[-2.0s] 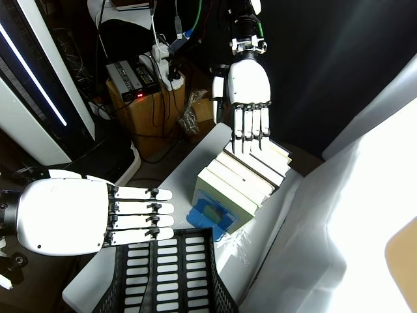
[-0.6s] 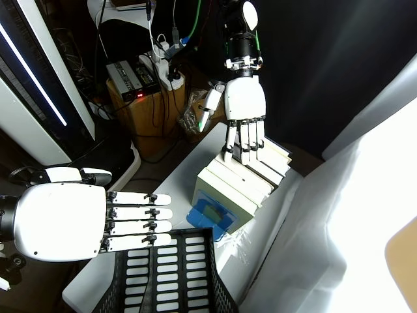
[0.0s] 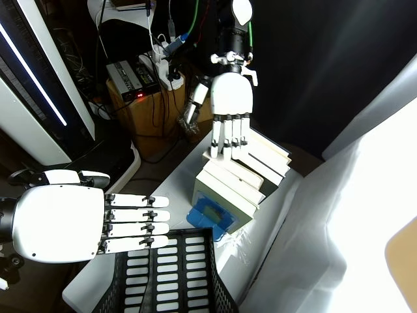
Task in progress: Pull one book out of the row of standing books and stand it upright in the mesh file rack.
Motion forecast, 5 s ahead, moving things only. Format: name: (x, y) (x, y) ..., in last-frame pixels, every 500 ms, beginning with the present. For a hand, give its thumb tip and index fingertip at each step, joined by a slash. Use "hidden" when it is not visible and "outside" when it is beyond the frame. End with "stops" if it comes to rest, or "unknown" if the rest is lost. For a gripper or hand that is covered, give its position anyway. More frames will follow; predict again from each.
beige book: (231, 171) (216, 164) (210, 162) (206, 160) stops
left robot hand: (109, 179)/(169, 202) (108, 181)/(167, 203) (107, 185)/(165, 207) (106, 186)/(164, 207) (103, 171)/(164, 182) (134, 150)/(182, 147) (155, 142)/(194, 129) (160, 144)/(199, 119) (161, 143)/(200, 114) (163, 139)/(199, 112) (165, 137)/(197, 111)
right robot hand: (186, 124)/(214, 157) (171, 108)/(193, 145) (163, 102)/(184, 140) (156, 93)/(177, 134) (185, 81)/(216, 117) (218, 74)/(259, 98) (223, 72)/(266, 92) (228, 68)/(271, 86) (233, 64)/(277, 80) (234, 63)/(280, 77) (236, 63)/(283, 75)

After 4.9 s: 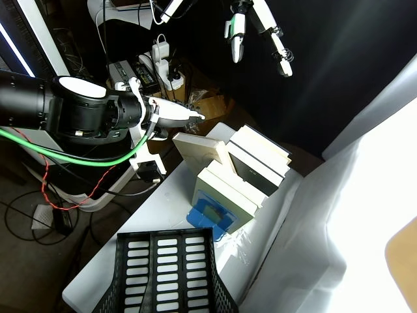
left robot hand: (166, 136)/(197, 111) (164, 139)/(194, 114) (162, 142)/(191, 117) (158, 143)/(189, 118) (155, 144)/(188, 117) (151, 141)/(185, 115) (160, 141)/(193, 114) (168, 148)/(202, 122) (170, 152)/(206, 127) (170, 155)/(208, 131) (171, 158)/(211, 135)
right robot hand: (236, 63)/(283, 75) (237, 62)/(284, 74) (238, 62)/(286, 73) (239, 61)/(287, 73) (240, 59)/(289, 70) (243, 53)/(292, 63) (243, 52)/(293, 62) (243, 55)/(291, 65) (245, 60)/(291, 69) (246, 64)/(292, 74) (248, 68)/(293, 78)

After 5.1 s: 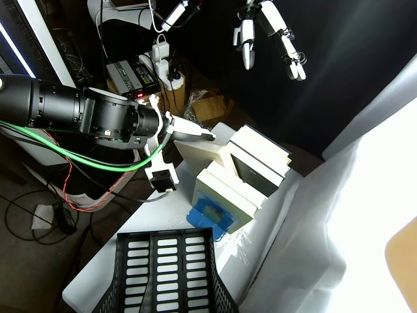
left robot hand: (171, 158)/(211, 136) (175, 163)/(217, 140) (177, 155)/(223, 130) (187, 147)/(229, 122) (177, 161)/(218, 138) (176, 163)/(217, 142) (176, 164)/(218, 142) (175, 166)/(217, 143) (184, 160)/(205, 148) (184, 160)/(205, 148) (182, 149)/(202, 138)
right robot hand: (248, 69)/(293, 79) (245, 70)/(290, 82) (244, 69)/(291, 81) (244, 68)/(293, 77) (250, 60)/(299, 68) (250, 58)/(299, 67) (248, 59)/(297, 68) (246, 60)/(295, 70) (246, 55)/(296, 65) stops

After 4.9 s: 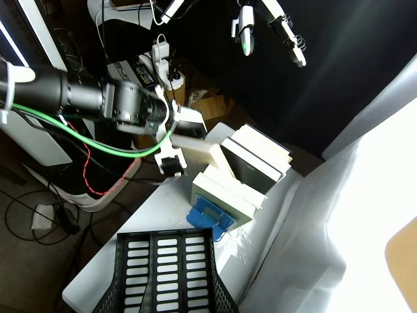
beige book: (203, 160) (207, 155) (212, 151) (223, 153) (225, 163) (221, 179) (212, 201) (163, 245) (137, 279) (156, 270) (175, 261)
left robot hand: (181, 151)/(202, 140) (183, 142)/(203, 131) (182, 135)/(208, 124) (189, 134)/(218, 123) (189, 138)/(222, 125) (185, 147)/(222, 128) (177, 158)/(217, 132) (130, 216)/(180, 210) (117, 254)/(157, 261) (137, 245)/(175, 249) (157, 236)/(190, 236)
right robot hand: (248, 55)/(297, 65) (251, 56)/(299, 63) (252, 55)/(299, 63) (254, 55)/(302, 63) (254, 57)/(302, 65) (252, 60)/(301, 70) (250, 63)/(300, 74) (250, 65)/(299, 74) (248, 67)/(298, 75) (247, 67)/(297, 75) (246, 67)/(295, 76)

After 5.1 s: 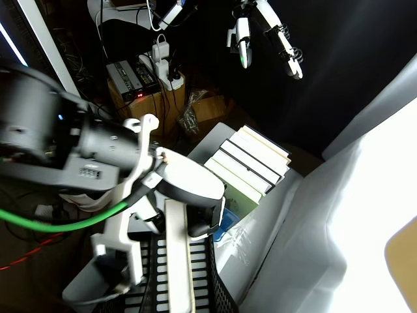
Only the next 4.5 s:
beige book: (179, 260) (175, 264) (173, 278) (169, 284) (172, 282) (180, 275) (189, 267) stops
left robot hand: (160, 233)/(191, 232) (164, 240)/(188, 237) (158, 262)/(191, 258) (155, 269)/(191, 267) (158, 257)/(200, 253) (164, 231)/(217, 222) (171, 205)/(233, 190) (159, 147)/(224, 159) (114, 138)/(182, 157) (83, 130)/(153, 154)
right robot hand: (245, 68)/(294, 77) (246, 68)/(294, 78) (245, 69)/(294, 79) (244, 71)/(293, 81) (244, 72)/(292, 82) (244, 72)/(292, 83) (244, 72)/(292, 83) (237, 75)/(286, 93) (220, 74)/(267, 93) (204, 73)/(246, 89)

